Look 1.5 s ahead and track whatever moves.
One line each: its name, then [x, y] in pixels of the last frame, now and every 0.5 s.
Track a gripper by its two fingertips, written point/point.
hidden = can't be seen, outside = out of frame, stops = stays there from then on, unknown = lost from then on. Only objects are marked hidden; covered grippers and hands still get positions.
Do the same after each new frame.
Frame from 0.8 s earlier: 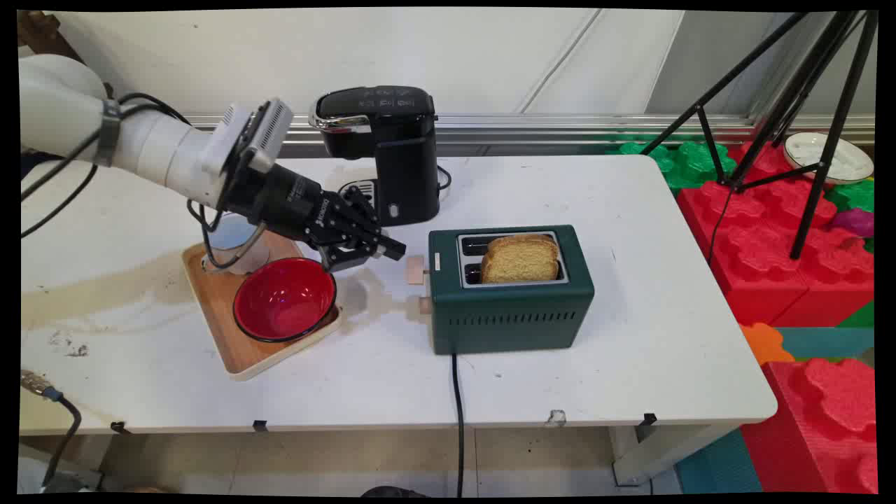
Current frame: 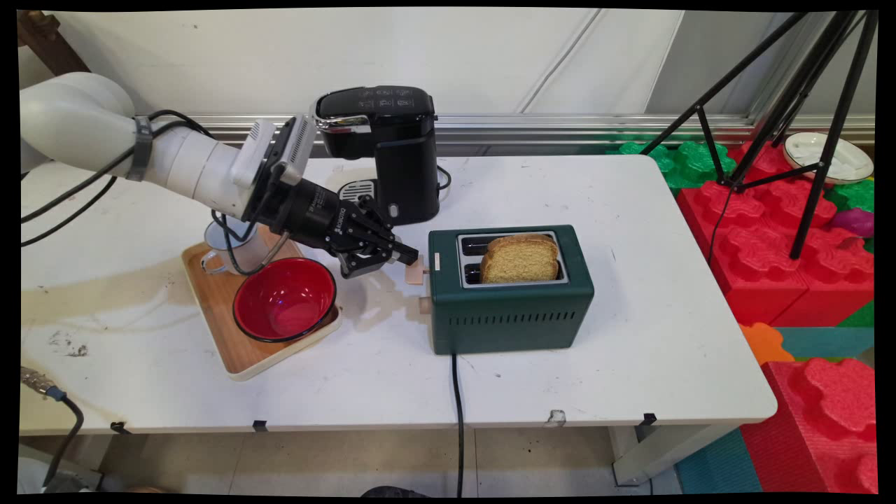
pinkish toaster lever: [414, 269] [415, 276] [416, 284] [416, 288]
black robot gripper: [412, 263]/[416, 255] [416, 269]/[420, 261] [418, 278]/[422, 269] [418, 283]/[422, 274]

